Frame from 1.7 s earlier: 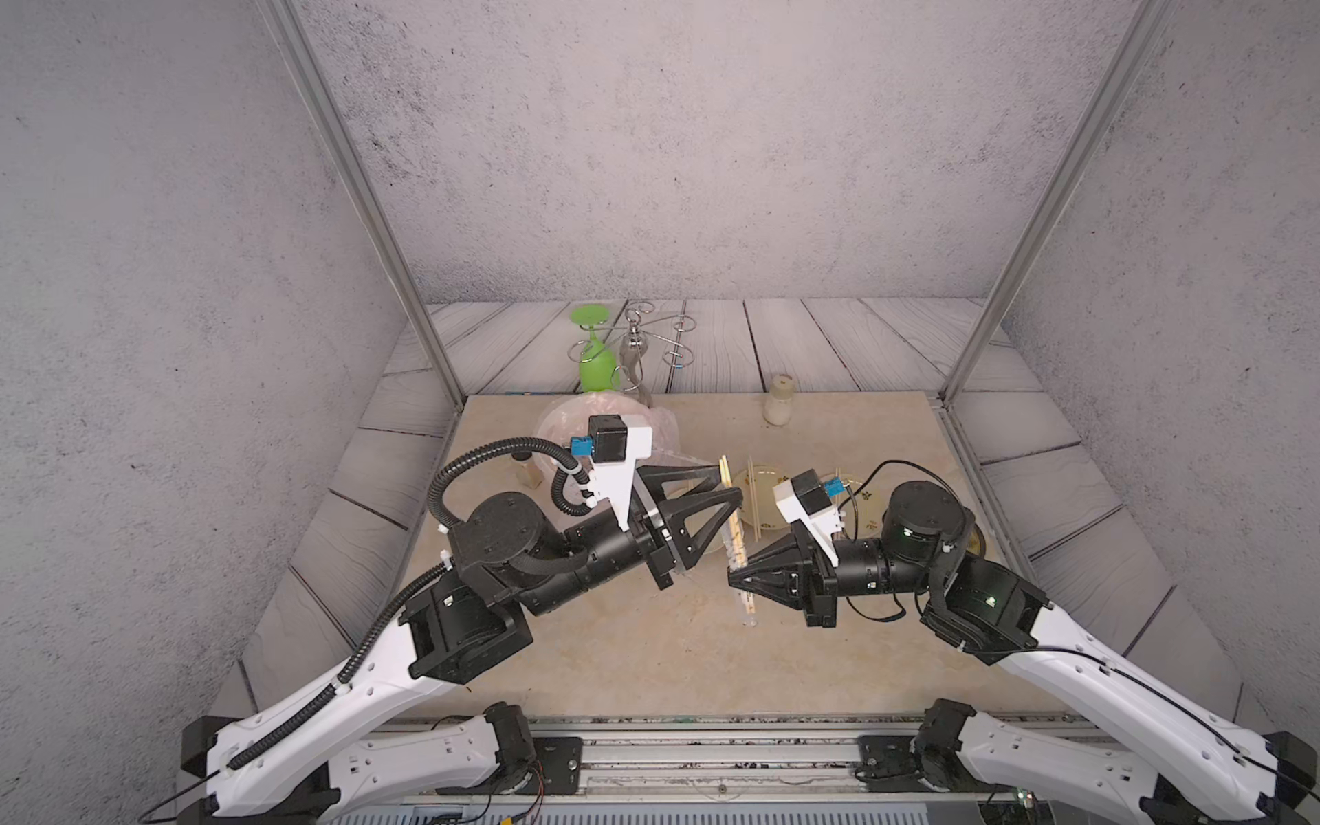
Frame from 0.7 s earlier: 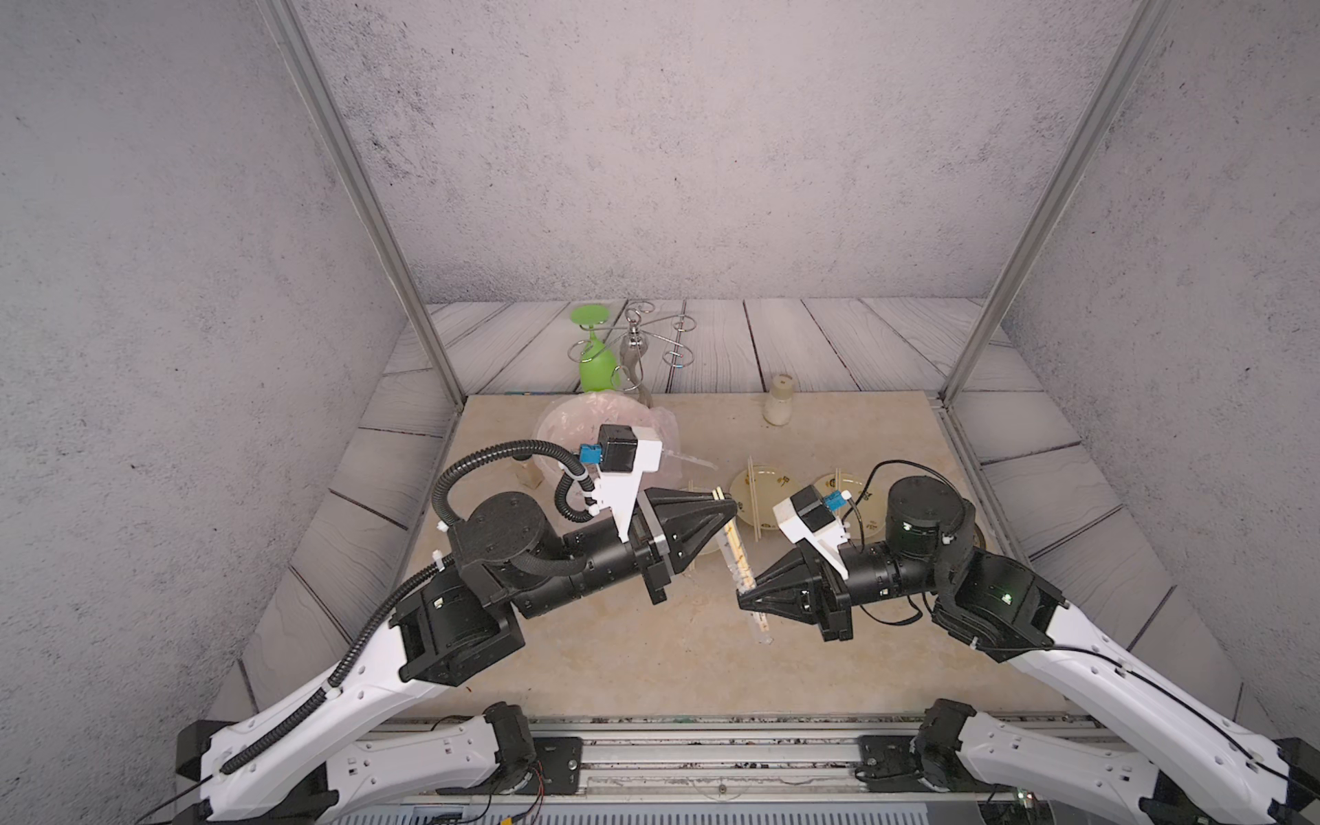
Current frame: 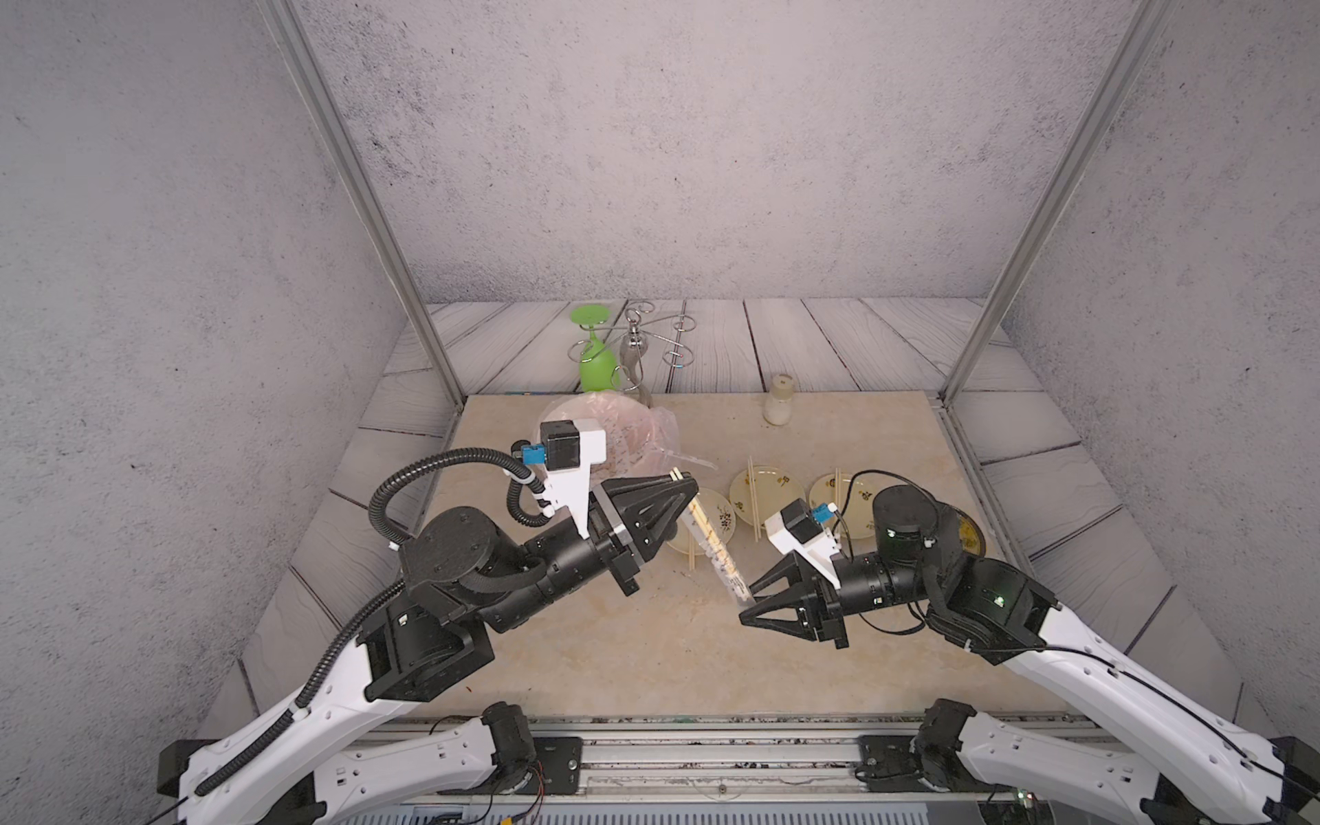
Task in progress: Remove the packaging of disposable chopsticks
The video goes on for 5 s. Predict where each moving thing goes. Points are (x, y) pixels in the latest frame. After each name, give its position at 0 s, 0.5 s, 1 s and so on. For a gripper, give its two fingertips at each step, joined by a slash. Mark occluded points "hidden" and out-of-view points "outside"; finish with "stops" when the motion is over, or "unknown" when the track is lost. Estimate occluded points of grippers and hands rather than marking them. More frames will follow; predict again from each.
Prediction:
pair of wooden chopsticks: (707, 532) (615, 517) (501, 535) (450, 562) (454, 572) (463, 572) (472, 569) (480, 564) (489, 560) (498, 557) (504, 557)
clear plastic chopstick wrapper: (718, 555) (682, 550) (641, 498) (612, 448) (591, 431) (575, 423) (567, 421) (571, 426) (584, 443) (597, 459) (598, 462)
robot's left gripper: (692, 480)/(695, 483) (614, 473)/(617, 476) (432, 504)/(436, 506) (403, 540)/(406, 542) (415, 544)/(418, 545) (427, 543)/(430, 544) (431, 540)/(434, 542) (445, 533)/(449, 534) (457, 527)/(461, 528) (468, 525)/(472, 526) (472, 525)/(476, 526)
robot's right gripper: (741, 618)/(739, 601) (740, 591)/(741, 590) (688, 499)/(688, 499) (658, 450)/(659, 449) (631, 443)/(633, 441) (608, 449)/(612, 448) (599, 456)/(613, 449) (603, 449)/(623, 438) (622, 460)/(643, 447) (649, 479)/(670, 465) (644, 510)/(672, 493)

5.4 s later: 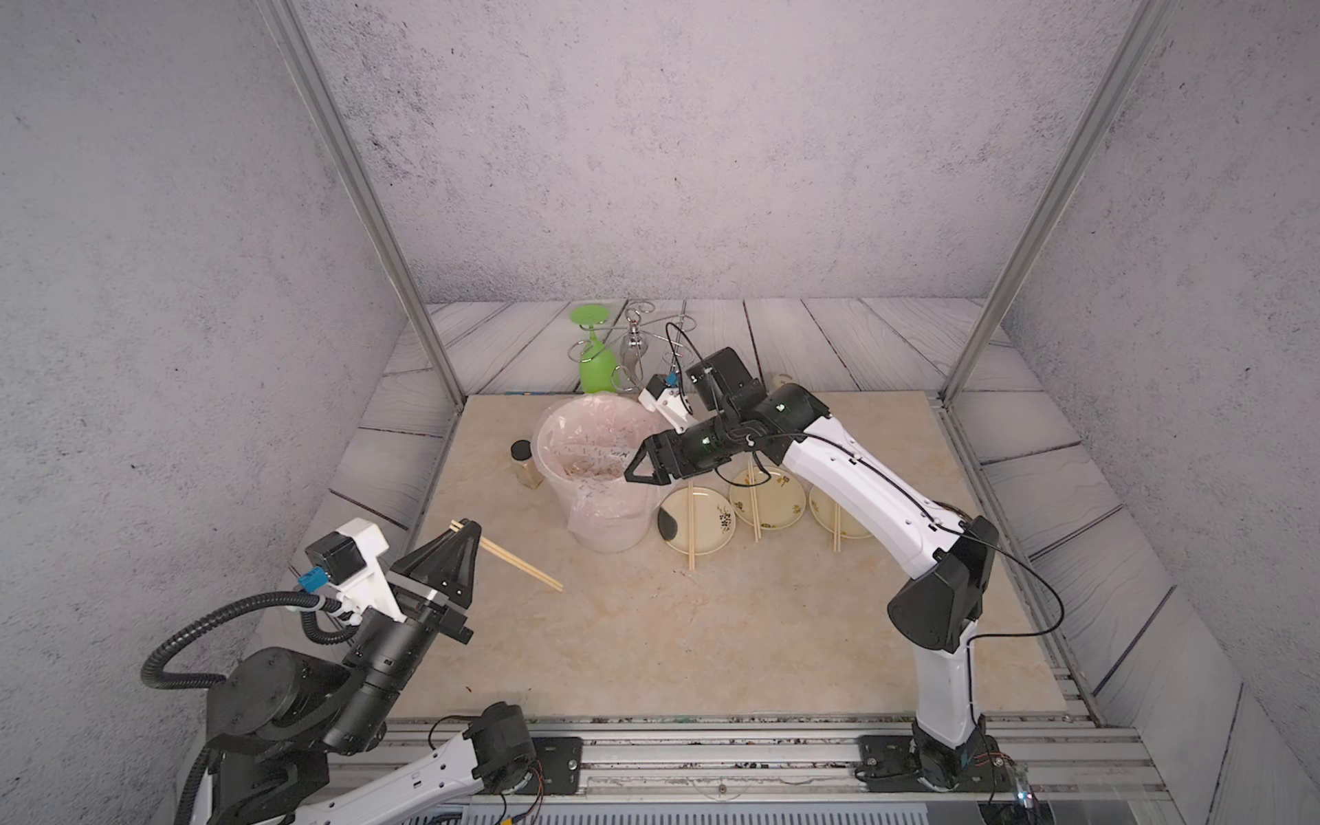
pair of wooden chopsticks: (507, 557) (507, 557) (511, 556) (537, 553) (646, 554) (724, 569) (728, 554) (729, 549) (757, 545) (846, 539) (909, 540)
robot's left gripper: (476, 523)/(480, 524) (476, 523)/(480, 525) (478, 524)/(482, 525) (497, 518)/(501, 519) (662, 505)/(665, 508) (734, 520)/(736, 523) (726, 500)/(728, 503) (724, 489)/(727, 492) (678, 460)/(709, 476) (649, 472)/(684, 490) (648, 496)/(682, 519)
robot's right gripper: (626, 477)/(654, 470) (623, 496)/(648, 500) (634, 504)/(659, 508) (653, 528)/(680, 530) (733, 536)/(742, 522) (736, 561)/(734, 542) (726, 571)/(724, 561) (722, 566)/(721, 564) (736, 565)/(736, 563) (858, 529)/(860, 530) (910, 549)/(912, 550)

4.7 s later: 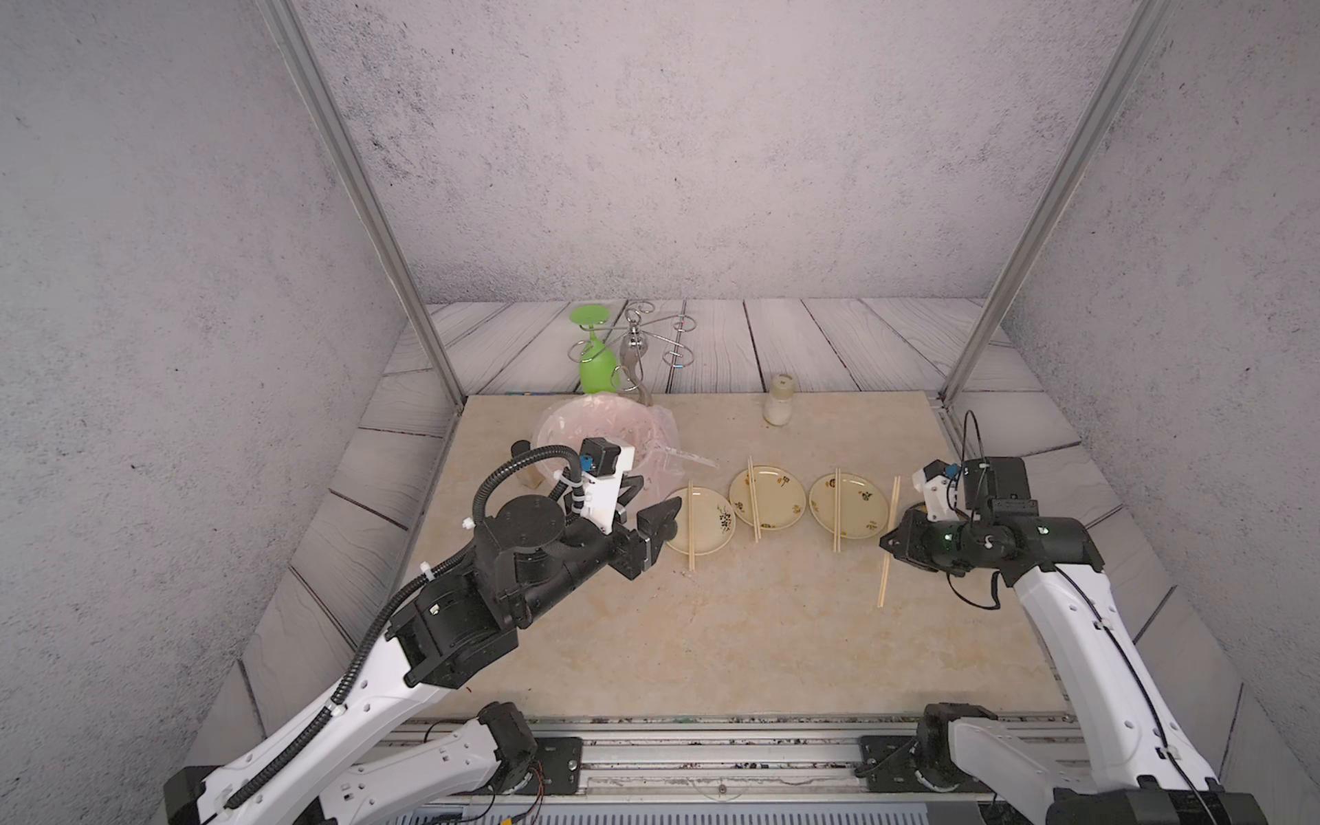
pair of wooden chopsticks: (889, 540) (922, 540) (955, 521) (958, 529) (955, 535) (953, 536) (951, 538) (941, 538) stops
robot's left gripper: (644, 481)/(679, 501) (652, 501)/(684, 524) (649, 502)/(681, 525) (659, 505)/(690, 527) (650, 495)/(681, 514) (635, 487)/(667, 506) (633, 489)/(665, 508) (632, 490)/(663, 510) (621, 490)/(653, 508) (620, 492)/(652, 506) (607, 489)/(641, 501)
robot's right gripper: (882, 543)/(884, 544) (921, 537)/(923, 538) (958, 508)/(961, 508) (959, 529)/(961, 529) (955, 532)/(958, 532) (954, 530)/(956, 530) (951, 535)/(956, 535) (946, 542)/(950, 542) (943, 529)/(954, 531) (963, 509)/(975, 513) (953, 512)/(968, 518)

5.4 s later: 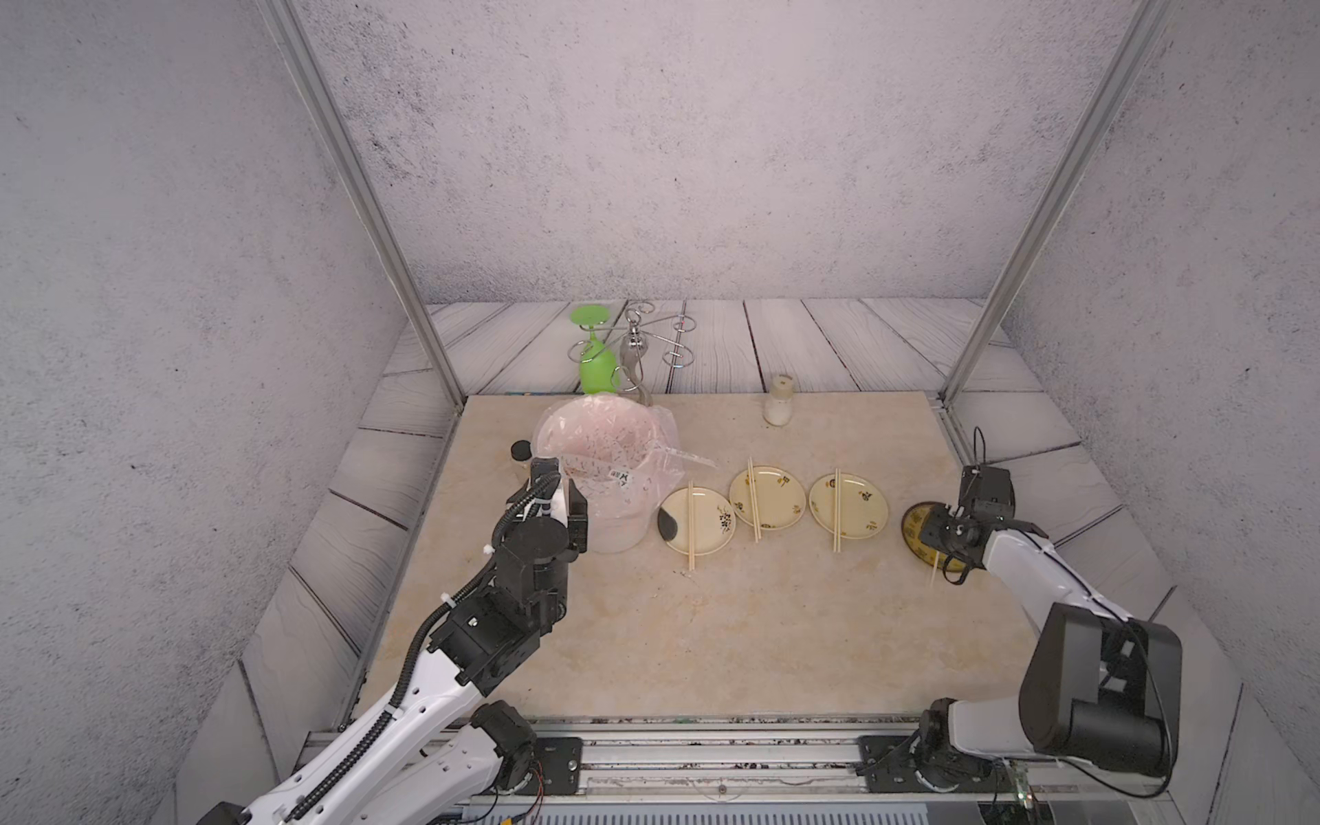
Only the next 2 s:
robot's left gripper: (531, 482)/(570, 483) (485, 525)/(519, 517) (490, 541)/(523, 534) (498, 520)/(533, 515) (491, 516)/(529, 507)
robot's right gripper: (931, 531)/(952, 540) (891, 522)/(918, 527) (883, 503)/(912, 505) (876, 510)/(905, 511) (864, 507)/(896, 508)

